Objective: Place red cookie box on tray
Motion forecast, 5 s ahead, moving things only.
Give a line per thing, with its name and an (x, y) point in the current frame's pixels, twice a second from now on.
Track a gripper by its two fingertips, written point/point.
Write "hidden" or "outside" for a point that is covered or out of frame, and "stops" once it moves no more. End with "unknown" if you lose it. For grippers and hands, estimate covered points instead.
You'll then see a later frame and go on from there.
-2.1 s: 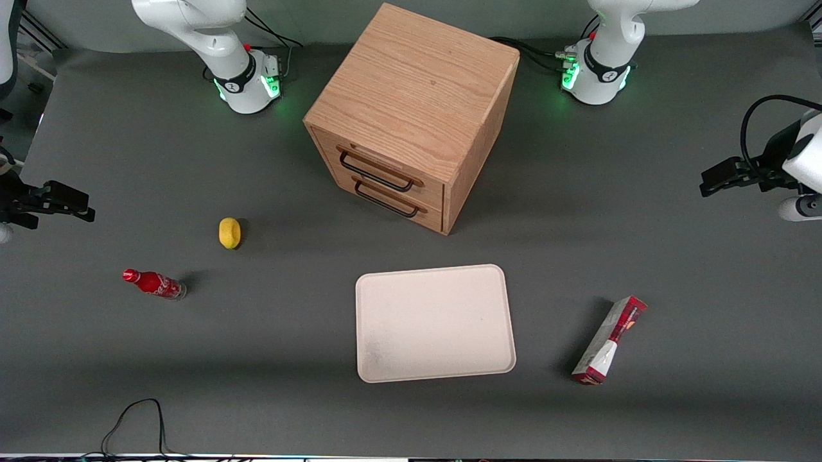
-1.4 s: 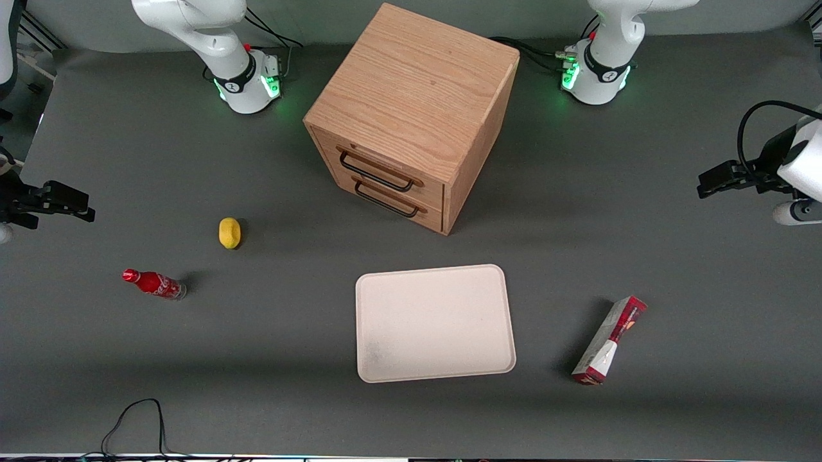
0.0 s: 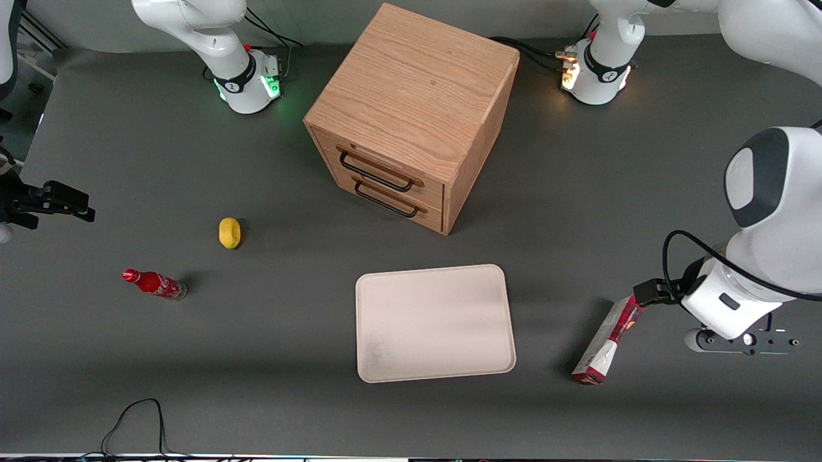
red cookie box: (609, 340) (609, 340) (609, 340) (609, 340) (609, 340) (609, 340) (620, 334) (638, 324) (655, 314) (672, 282) (584, 266)
gripper: (642, 301)/(695, 302) (642, 296)/(695, 317) (622, 308)/(668, 334) (609, 322)/(648, 348) (592, 320)/(627, 343) (592, 327)/(623, 347) (604, 335)/(610, 339) (614, 339)/(615, 339) (660, 311)/(662, 311) (682, 277)/(683, 278) (578, 259)/(580, 260)

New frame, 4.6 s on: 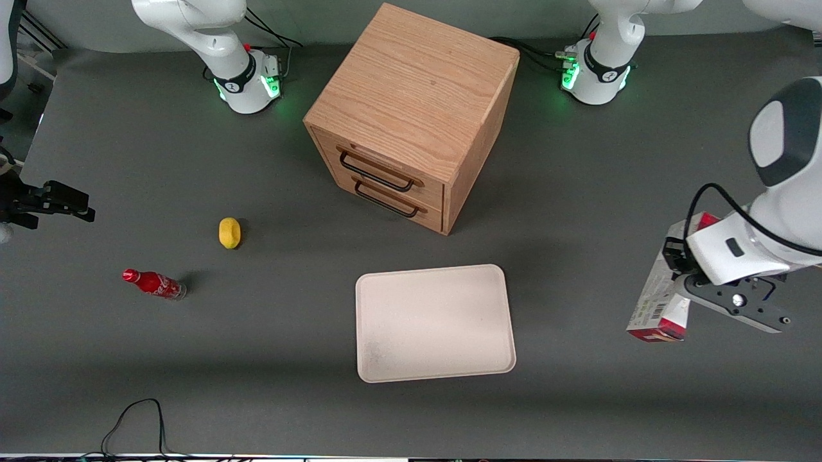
red cookie box: (674, 277) (570, 264) (513, 270) (497, 292) (495, 305) (495, 310) stops
gripper: (676, 276)/(677, 277) (562, 257)/(564, 257) (504, 260)/(505, 260) (493, 290)/(494, 290) (489, 304)/(490, 304) (491, 309)/(492, 309) (483, 317)/(507, 315) (479, 310)/(519, 303) (497, 269)/(546, 260) (560, 232)/(615, 226) (664, 218)/(722, 215)

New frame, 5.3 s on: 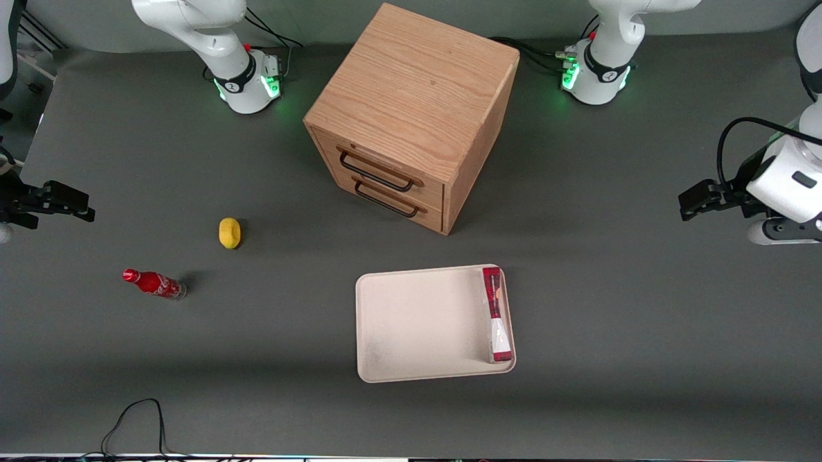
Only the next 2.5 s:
gripper: (684, 216)/(741, 213) (690, 211)/(744, 207) (697, 201)/(752, 197) stops

